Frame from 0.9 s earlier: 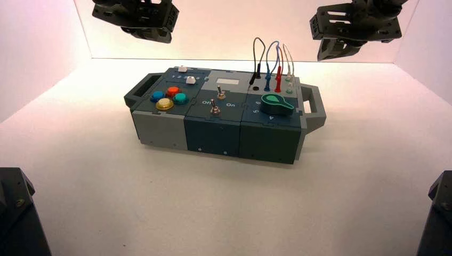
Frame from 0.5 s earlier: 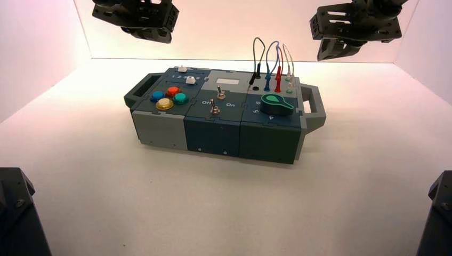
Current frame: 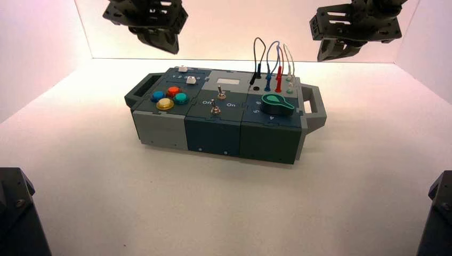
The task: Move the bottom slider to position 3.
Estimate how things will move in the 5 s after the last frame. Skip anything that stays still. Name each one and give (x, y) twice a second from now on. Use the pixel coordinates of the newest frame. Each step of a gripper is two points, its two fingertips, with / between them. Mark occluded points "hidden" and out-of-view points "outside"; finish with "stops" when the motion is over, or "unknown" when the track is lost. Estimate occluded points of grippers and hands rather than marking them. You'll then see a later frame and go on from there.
robot's left gripper: (174, 50)/(174, 50) (194, 63)/(194, 63) (200, 77)/(200, 77) (199, 83)/(199, 83) (196, 80)/(196, 80) (193, 79)/(193, 79) (191, 79)/(191, 79) (190, 79)/(191, 79) (198, 78)/(198, 78) (193, 55)/(193, 55) (159, 34)/(159, 34)
robot's right gripper: (324, 56)/(324, 56) (323, 59)/(323, 59) (321, 62)/(321, 62) (321, 63)/(321, 63) (321, 63)/(321, 63) stops

